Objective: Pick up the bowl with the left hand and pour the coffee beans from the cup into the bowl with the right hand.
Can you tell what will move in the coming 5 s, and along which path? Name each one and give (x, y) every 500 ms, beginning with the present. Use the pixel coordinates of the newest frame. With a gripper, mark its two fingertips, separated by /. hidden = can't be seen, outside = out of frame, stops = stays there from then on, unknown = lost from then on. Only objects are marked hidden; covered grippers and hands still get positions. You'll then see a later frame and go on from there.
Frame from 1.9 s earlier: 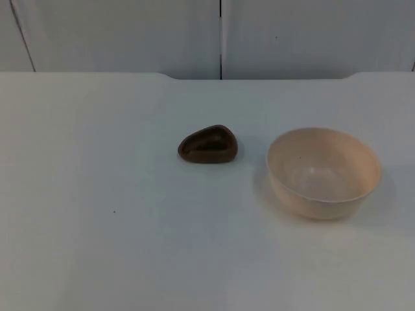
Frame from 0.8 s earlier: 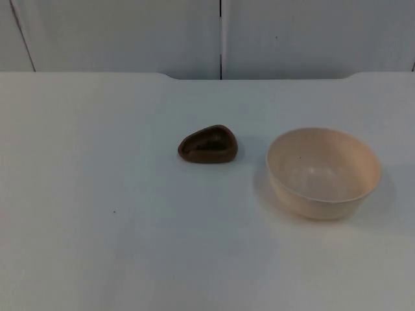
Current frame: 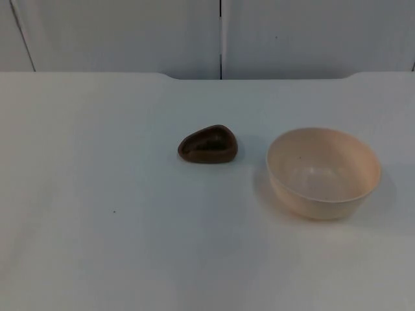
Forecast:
robot's left gripper: outside outside/(3, 22) (18, 72)/(88, 58) (114, 95)/(182, 85) (169, 119)/(235, 108) (197, 143)/(259, 130) (207, 158)/(265, 148) (225, 161)/(282, 154) (228, 174)/(284, 170) (236, 169)/(279, 165) (235, 175)/(277, 172)

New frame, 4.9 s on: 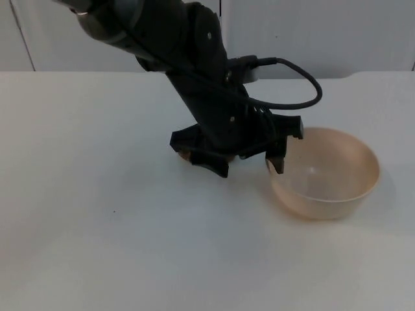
beige plastic bowl: (323, 172) (312, 170) (289, 170) (248, 174) (206, 177) (181, 201) (197, 227) (225, 233) (242, 236) (243, 236) (231, 236)
robot's left gripper: (235, 172)/(278, 169) (249, 174)/(261, 173) (252, 149)/(253, 149) (204, 125)/(205, 125) (162, 150)/(163, 150) (113, 184)/(114, 184) (167, 226)/(168, 226) (172, 225)/(173, 225) (174, 226)/(175, 226) (174, 226)/(175, 226) (166, 222)/(168, 222)

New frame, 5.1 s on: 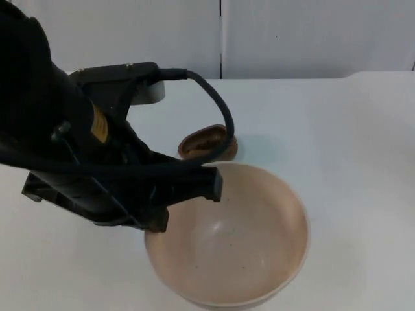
beige plastic bowl: (228, 236) (196, 231) (215, 251) (218, 255) (221, 255) (223, 256) (224, 256) (225, 255) stops
brown triangular cup: (209, 144) (209, 144) (209, 144) (209, 144) (209, 144) (209, 144) (209, 144) (212, 138) (215, 131) (218, 124) (234, 73)
coffee beans: (209, 144) (209, 144) (209, 144) (209, 144) (209, 144) (209, 144) (209, 144) (212, 138) (215, 132) (217, 125) (234, 75)
robot's left gripper: (160, 222)/(162, 222) (133, 218)/(134, 218) (151, 235)/(152, 235) (155, 241)/(156, 241) (159, 239)/(160, 239) (160, 241)/(161, 241) (160, 241)/(161, 241) (160, 241)/(161, 241) (160, 241)/(161, 241) (163, 239)/(164, 240) (163, 239)/(165, 239)
robot's right gripper: outside (279, 8)/outside (225, 63)/(276, 55) (221, 115)/(268, 106) (215, 120)/(258, 112) (217, 140)/(254, 132) (221, 138)/(248, 132) (227, 140)/(241, 137) (231, 139)/(236, 138) (234, 117)/(239, 116) (252, 66)/(257, 64)

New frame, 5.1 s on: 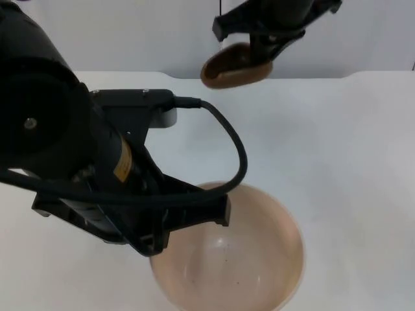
brown triangular cup: (237, 66) (279, 58) (324, 68) (365, 91) (357, 94) (331, 105) (324, 100) (296, 88) (288, 71) (291, 61) (279, 56)
coffee beans: (236, 69) (275, 61) (318, 73) (357, 99) (348, 103) (324, 113) (316, 108) (287, 102) (277, 99) (279, 96) (268, 113)
robot's right gripper: (255, 56)/(261, 55) (297, 40)/(304, 38) (358, 60)/(366, 58) (386, 79)/(393, 77) (383, 79)/(390, 76) (350, 84)/(357, 79) (345, 77)/(353, 71) (312, 63)/(320, 56) (299, 36)/(306, 26) (305, 24)/(311, 12) (290, 20)/(295, 9)

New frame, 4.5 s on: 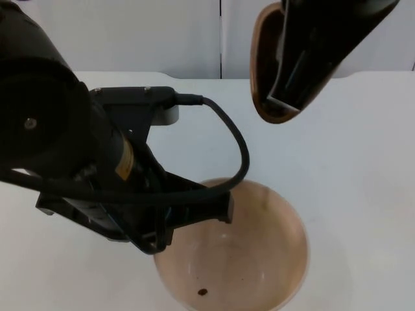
brown triangular cup: (291, 60) (279, 55) (266, 51) (266, 43) (263, 44) (261, 45) (266, 48) (276, 57) (294, 75) (305, 98) (308, 103)
coffee beans: (279, 96) (267, 114) (255, 133) (228, 289) (228, 290) (228, 290) (227, 289) (227, 289) (227, 289) (226, 290) (221, 290)
robot's right gripper: (305, 23)/(311, 12) (287, 24)/(291, 12) (275, 8)/outside outside outside (275, 4)/outside (277, 18)/(283, 6) (303, 21)/(309, 10) (314, 45)/(321, 36) (326, 77)/(333, 71) (323, 84)/(330, 79)

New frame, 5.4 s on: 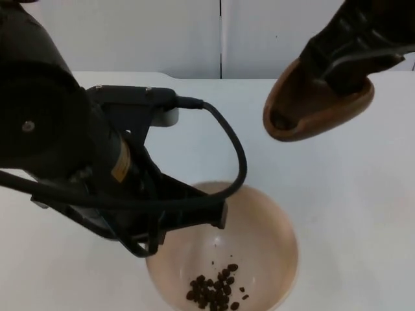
beige plastic bowl: (221, 251) (201, 247) (203, 264) (202, 264) (199, 262) (194, 263) stops
brown triangular cup: (316, 99) (345, 121) (347, 158) (324, 204) (316, 215) stops
coffee beans: (214, 290) (195, 284) (195, 301) (194, 301) (190, 299) (193, 301) stops
robot's left gripper: (161, 235)/(162, 235) (144, 230)/(145, 230) (149, 247)/(150, 247) (148, 246)/(149, 247) (146, 240)/(147, 240) (133, 236)/(160, 244) (126, 227)/(169, 241) (126, 163)/(173, 172) (66, 15)/(123, 15) outside outside
robot's right gripper: (336, 80)/(343, 76) (377, 119)/(384, 117) (362, 156)/(369, 154) (341, 203)/(347, 202) (334, 214)/(341, 213) (334, 214)/(340, 212) (334, 213)/(340, 212) (317, 217)/(356, 208) (341, 109)/(387, 101) outside outside

